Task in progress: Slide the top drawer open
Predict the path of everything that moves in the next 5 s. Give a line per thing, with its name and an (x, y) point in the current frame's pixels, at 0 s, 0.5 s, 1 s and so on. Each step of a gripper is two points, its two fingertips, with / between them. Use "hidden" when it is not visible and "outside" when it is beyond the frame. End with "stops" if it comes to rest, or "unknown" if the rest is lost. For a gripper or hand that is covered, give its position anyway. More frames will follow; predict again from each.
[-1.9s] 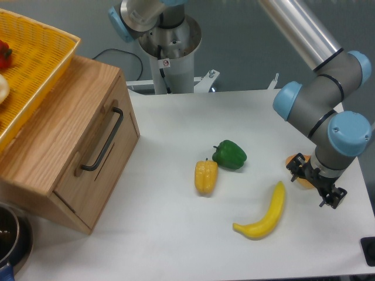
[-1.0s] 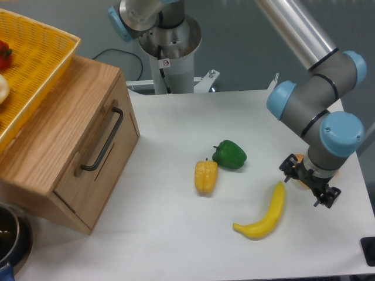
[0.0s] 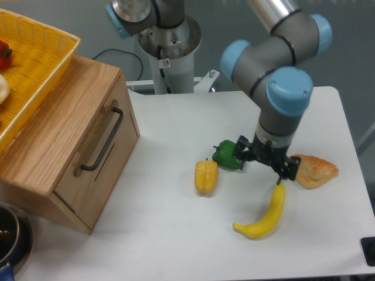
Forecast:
gripper: (277, 179)/(244, 165) (253, 160)/(218, 147) (213, 148)/(178, 136) (186, 137)/(151, 124) (171, 139)/(136, 127) (150, 145)/(114, 130) (143, 147)/(108, 133) (140, 151)/(105, 137) (140, 154)/(105, 140) (140, 155)/(106, 141) (144, 158)/(109, 145)

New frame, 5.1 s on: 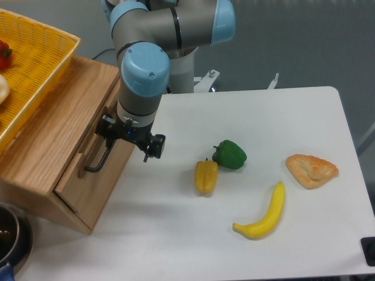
wooden drawer with black handle: (56, 135) (62, 137) (69, 139) (78, 142) (87, 145) (95, 148) (105, 152) (112, 154) (119, 157) (125, 159) (128, 160)
gripper: (145, 158)/(110, 145) (151, 159)/(116, 146) (158, 160)/(123, 148) (168, 162)/(133, 151) (176, 163)/(141, 153) (185, 167)/(149, 157) (197, 166)/(162, 155) (208, 165)/(172, 155) (214, 165)/(178, 155) (220, 166)/(184, 156) (222, 166)/(185, 156)

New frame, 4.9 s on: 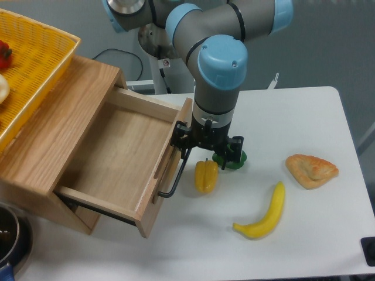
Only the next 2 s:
gripper: (222, 166)/(185, 157) (227, 158)/(188, 149) (261, 154)/(222, 146) (292, 180)/(256, 169) (301, 201)/(269, 186)

